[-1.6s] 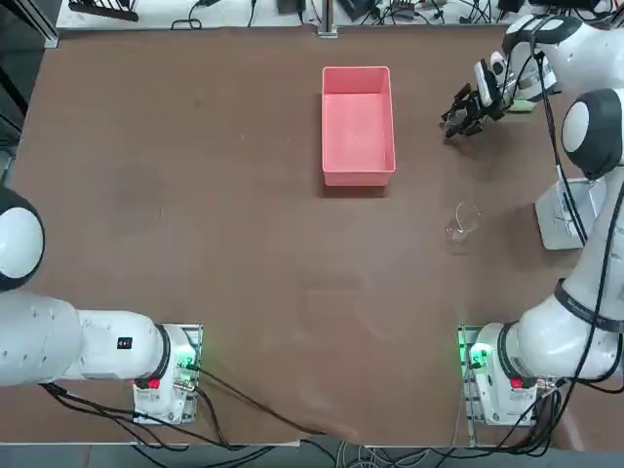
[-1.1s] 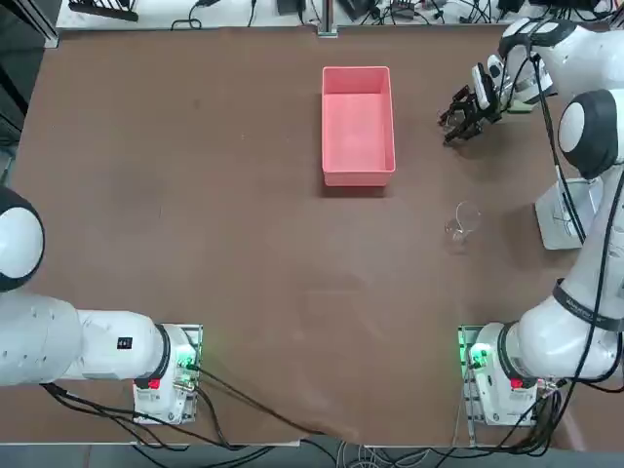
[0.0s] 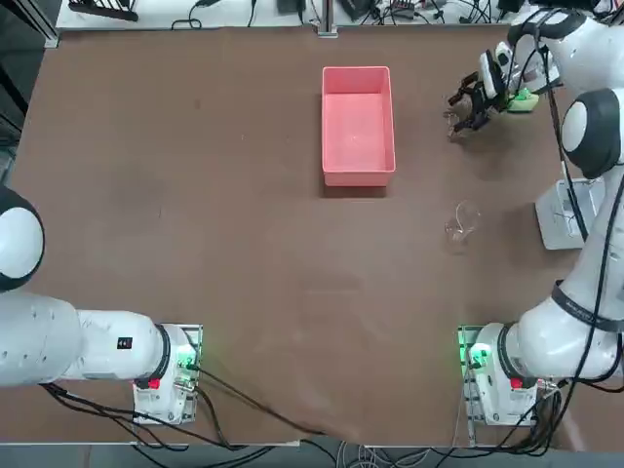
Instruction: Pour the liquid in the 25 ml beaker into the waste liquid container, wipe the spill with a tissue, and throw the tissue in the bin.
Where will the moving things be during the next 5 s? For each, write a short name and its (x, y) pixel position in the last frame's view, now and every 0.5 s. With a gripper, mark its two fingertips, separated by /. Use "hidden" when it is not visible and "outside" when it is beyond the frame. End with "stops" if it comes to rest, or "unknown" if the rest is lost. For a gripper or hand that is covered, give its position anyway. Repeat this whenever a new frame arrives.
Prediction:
right gripper: (449, 102)/(455, 130) (477, 87)/(483, 115) (505, 73)/(509, 100) (524, 72)/(525, 86) (523, 73)/(525, 75) (519, 73)/(541, 70) (521, 72)/(545, 73) (519, 76)/(543, 77) (521, 81)/(536, 81) (523, 81)/(531, 81) (525, 80)/(527, 81)

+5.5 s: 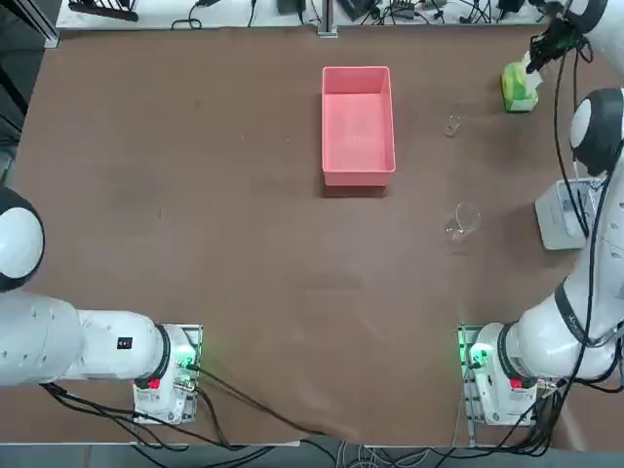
white tissue: (530, 74) (534, 61) (528, 51) (485, 57) (439, 73) (408, 92) (401, 103) (401, 113) (400, 117) (400, 120) (400, 125)
right gripper: (527, 70)/(530, 71) (539, 51)/(542, 53) (528, 31)/(531, 33) (479, 30)/(482, 32) (433, 52)/(436, 54) (406, 77)/(409, 79) (400, 92)/(403, 95) (400, 102)/(403, 105) (399, 107)/(401, 110) (398, 110)/(401, 113) (398, 115)/(401, 118)

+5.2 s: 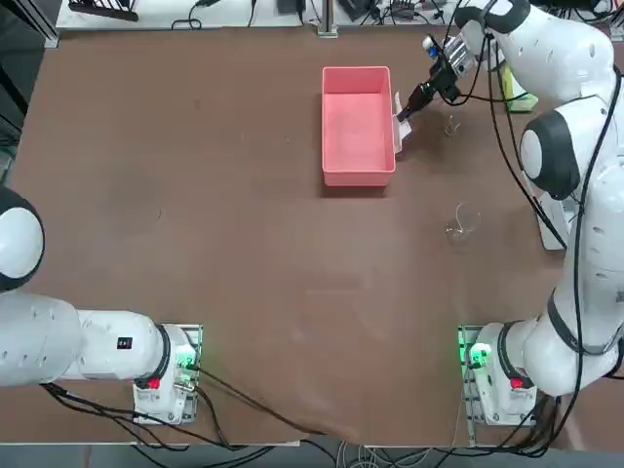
white tissue: (400, 127) (399, 130) (399, 134) (399, 137) (398, 140) (398, 141) (397, 141) (397, 141) (397, 141) (398, 138) (401, 134)
right gripper: (398, 118)/(401, 121) (397, 122)/(400, 125) (395, 127)/(398, 130) (394, 132)/(397, 135) (393, 136)/(396, 139) (393, 140)/(396, 143) (393, 140)/(396, 143) (393, 139)/(396, 142) (393, 136)/(396, 138) (396, 129)/(399, 133) (401, 121)/(404, 125)

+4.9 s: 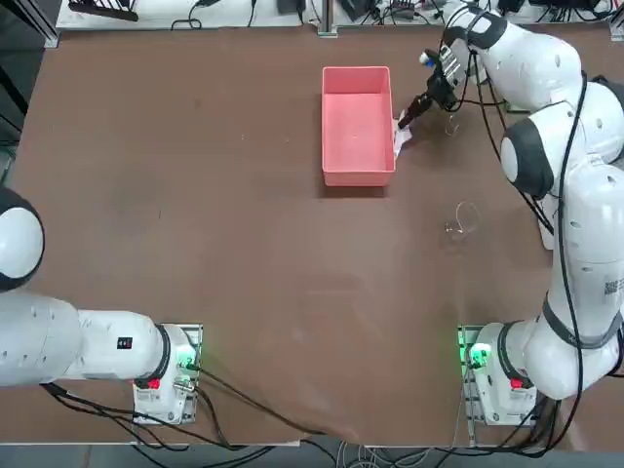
white tissue: (400, 137) (405, 128) (415, 112) (441, 100) (466, 93) (509, 98) (552, 111) (574, 126) (565, 125) (549, 128) (552, 136)
right gripper: (399, 124)/(402, 128) (409, 112)/(411, 115) (424, 97)/(427, 100) (445, 87)/(448, 90) (472, 76)/(475, 79) (513, 84)/(516, 87) (564, 101)/(566, 104) (588, 113)/(591, 116) (578, 114)/(581, 117) (558, 115)/(561, 118) (559, 123)/(563, 126)

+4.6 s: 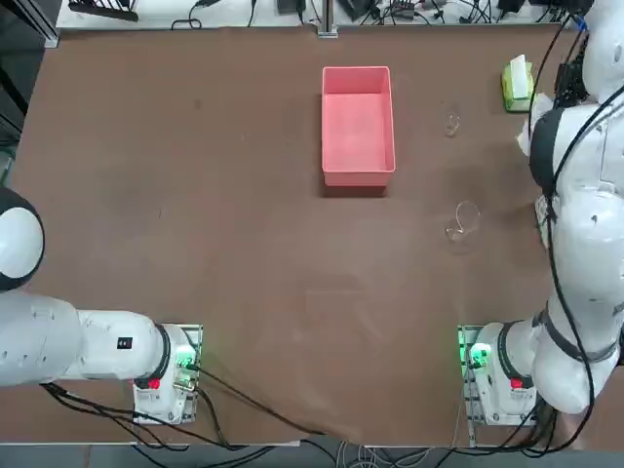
white tissue: (545, 129) (554, 138) (558, 152) (553, 173) (557, 179) (562, 182) (573, 188) (583, 191) (589, 192) (594, 192) (596, 193)
right gripper: (553, 115)/(556, 118) (562, 126)/(565, 129) (567, 143)/(571, 146) (565, 170)/(569, 173) (575, 178)/(579, 181) (582, 183)/(586, 186) (596, 190)/(600, 193) (611, 194)/(615, 197) outside outside outside

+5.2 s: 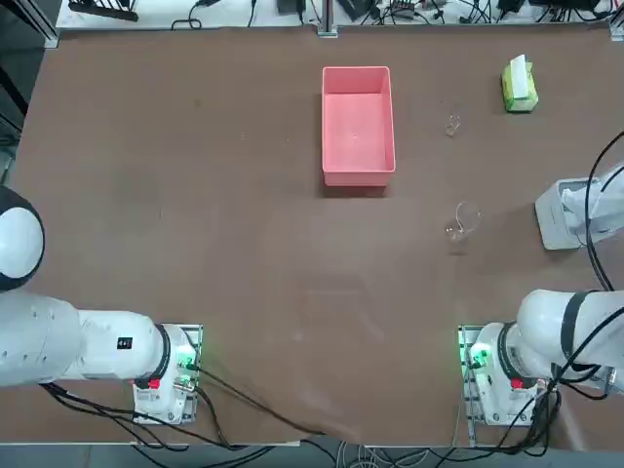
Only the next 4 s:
white tissue: (596, 193) (596, 193) (590, 206) (585, 210) (582, 213) hidden hidden hidden hidden
right gripper: outside outside outside (614, 139)/(618, 143) (606, 109)/(619, 111) (589, 62)/(618, 59) (570, 42)/(607, 36) (553, 34)/(589, 29) (535, 25)/(572, 22)

